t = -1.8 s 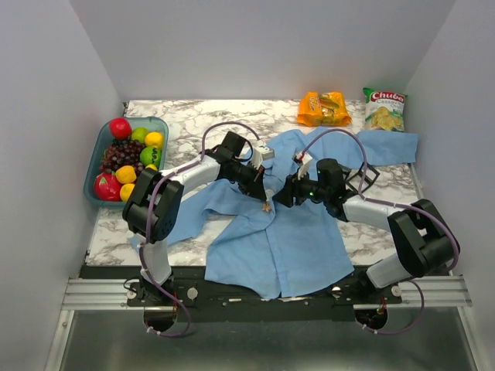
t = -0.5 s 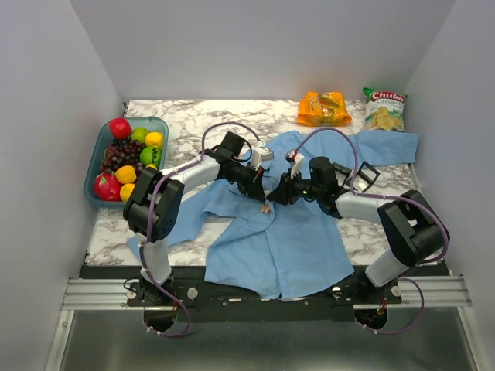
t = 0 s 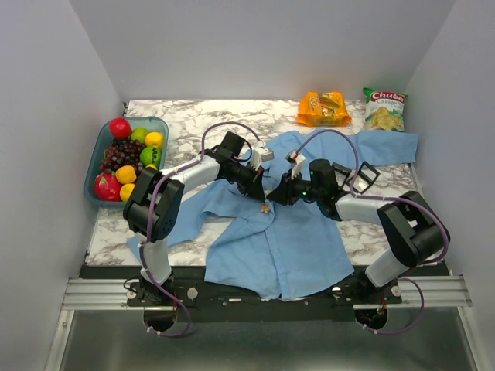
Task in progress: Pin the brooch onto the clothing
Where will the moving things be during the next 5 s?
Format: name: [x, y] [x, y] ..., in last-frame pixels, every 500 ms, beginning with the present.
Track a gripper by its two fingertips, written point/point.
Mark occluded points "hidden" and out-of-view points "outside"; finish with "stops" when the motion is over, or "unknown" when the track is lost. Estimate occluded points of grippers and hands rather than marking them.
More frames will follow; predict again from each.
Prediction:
blue button-up shirt: [280, 213] [280, 213] [280, 213] [280, 213] [280, 213] [273, 207] [264, 197] [260, 193] [260, 193] [260, 190] [257, 169]
orange-gold brooch: [265, 206] [265, 206] [265, 206] [265, 206] [265, 206] [249, 198] [231, 184] [226, 179] [226, 178] [225, 172] [210, 145]
robot's left gripper: [266, 200]/[266, 200] [266, 199]/[266, 199] [259, 195]/[262, 198] [227, 160]/[246, 170] [213, 180]/[230, 187] [221, 179]/[221, 179] [204, 145]/[204, 145] [198, 137]/[215, 140] [208, 138]/[220, 140] [220, 128]/[220, 128] [212, 90]/[212, 90]
robot's right gripper: [268, 195]/[270, 194] [268, 195]/[271, 193] [270, 190]/[276, 185] [277, 155]/[289, 150] [280, 169]/[292, 165] [281, 173]/[293, 169] [285, 175]/[297, 173] [293, 190]/[306, 189] [292, 190]/[305, 189] [293, 190]/[306, 189] [296, 187]/[309, 187]

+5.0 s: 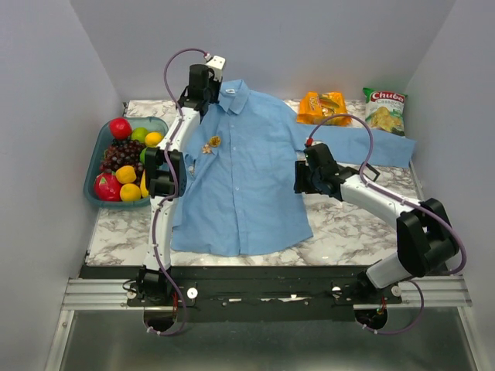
robot's left gripper: [213, 91]/[213, 91] [202, 101]/[222, 109] [182, 121]/[204, 124] [181, 149]/[196, 151] [178, 151]/[182, 152] [177, 151]/[188, 151] [199, 143]/[216, 145] [202, 146]/[214, 148] [198, 142]/[215, 144] [189, 138]/[205, 138] [185, 142]/[197, 138]
robot's right gripper: [296, 187]/[309, 187] [299, 187]/[312, 187] [297, 201]/[308, 201] [297, 200]/[298, 200] [313, 200]/[313, 200] [316, 206]/[320, 206] [312, 199]/[323, 201] [313, 200]/[324, 202] [312, 200]/[325, 201] [299, 151]/[313, 152] [307, 153]/[310, 153]

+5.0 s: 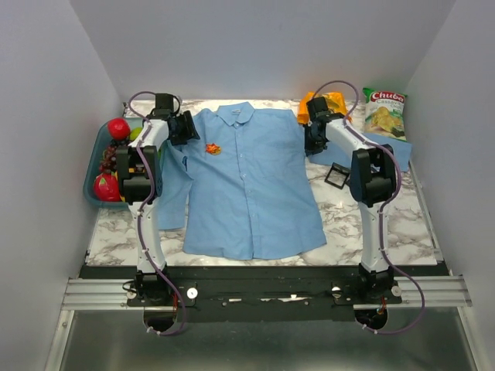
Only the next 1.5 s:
robot's left gripper: [185, 142]/[197, 138] [187, 142]/[198, 137] [185, 131]/[204, 126] [155, 119]/[182, 117]
robot's right gripper: [309, 154]/[310, 154] [317, 151]/[317, 151] [310, 136]/[326, 138] [337, 141]/[354, 145]

